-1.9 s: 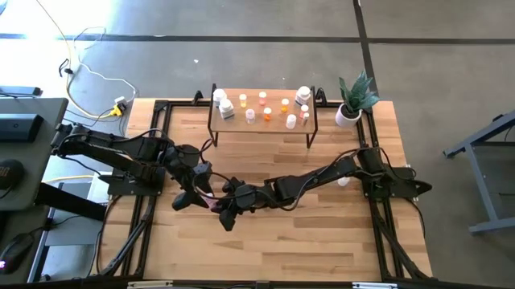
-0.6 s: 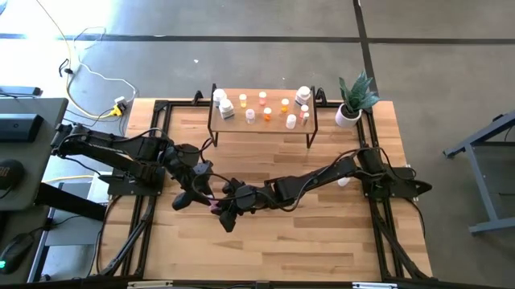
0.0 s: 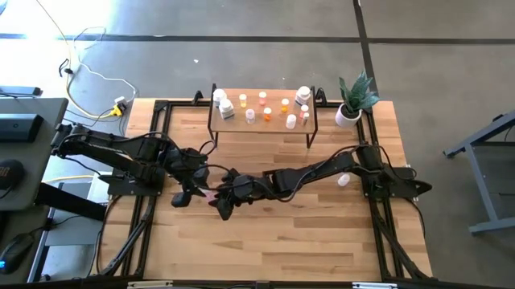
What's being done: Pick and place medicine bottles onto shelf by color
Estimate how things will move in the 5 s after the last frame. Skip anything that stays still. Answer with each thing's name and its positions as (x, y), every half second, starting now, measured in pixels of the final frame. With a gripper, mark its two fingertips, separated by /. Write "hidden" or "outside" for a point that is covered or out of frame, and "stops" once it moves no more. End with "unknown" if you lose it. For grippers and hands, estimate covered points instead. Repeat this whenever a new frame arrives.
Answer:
pink medicine bottle: (209, 195) (205, 181) (203, 164) (211, 136) (216, 119) stops
robot's left gripper: (208, 191)/(206, 196) (206, 183)/(203, 189) (208, 162)/(206, 168) (215, 126)/(216, 132) (217, 114)/(219, 120) (221, 118)/(222, 123) (221, 118)/(222, 123) (221, 118)/(222, 123) (221, 116)/(222, 125) (219, 113)/(221, 123) (217, 111)/(220, 121)
robot's right gripper: (209, 203)/(214, 197) (209, 200)/(214, 194) (216, 178)/(222, 173) (234, 146)/(241, 141) (252, 131)/(259, 128) (256, 128)/(263, 124) (257, 128)/(263, 124) (257, 128)/(264, 124) (259, 129)/(265, 124) (264, 125)/(271, 121) (271, 124)/(277, 120)

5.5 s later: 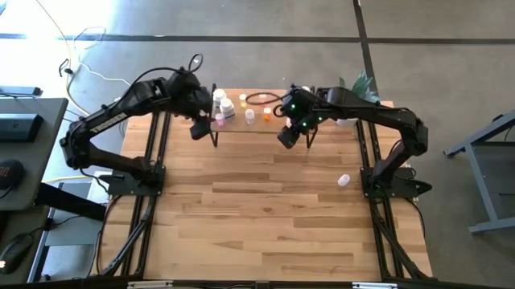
robot's left gripper: (212, 109)/(215, 119) (215, 124)/(216, 133) (218, 132)/(218, 143) (219, 133)/(218, 143) (220, 131)/(219, 142) (221, 129)/(221, 140) (221, 129)/(221, 140) (221, 129)/(221, 140) (221, 128)/(221, 139) stops
robot's right gripper: (282, 138)/(288, 132) (295, 162)/(301, 155) (319, 181)/(326, 175) (335, 176)/(343, 172) (341, 181)/(350, 178) (342, 178)/(351, 176) (340, 179)/(350, 178) (342, 181)/(347, 181) (325, 180)/(331, 180) (294, 161)/(300, 158) (278, 135)/(283, 131)

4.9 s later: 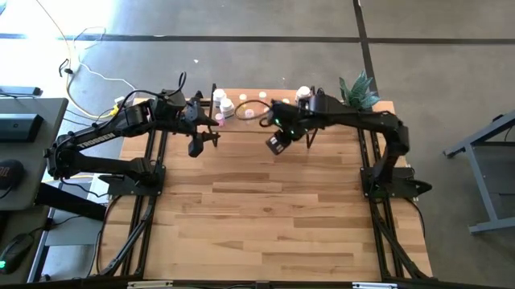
robot's left gripper: (219, 125)/(220, 136) (219, 125)/(220, 136) (219, 125)/(220, 136) (219, 125)/(220, 136) (219, 125)/(220, 136) (219, 125)/(220, 136) (219, 125)/(220, 136) (219, 125)/(220, 136) (215, 135)/(215, 145) (208, 156)/(206, 167) (208, 163)/(205, 173)
robot's right gripper: (280, 140)/(285, 136) (277, 122)/(281, 118) (279, 120)/(282, 115) (280, 123)/(283, 118) (280, 124)/(283, 119) (280, 125)/(283, 120) (280, 124)/(284, 117) (277, 120)/(282, 112) (271, 115)/(276, 107) (256, 108)/(262, 101) (248, 111)/(253, 103)

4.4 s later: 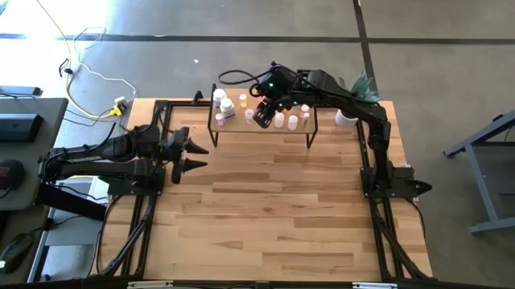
robot's right gripper: (258, 110)/(265, 103) (247, 110)/(253, 103) (274, 100)/(279, 91) (320, 116)/(323, 106) (324, 149)/(326, 142) (326, 160)/(326, 153) (323, 163)/(323, 158) stops

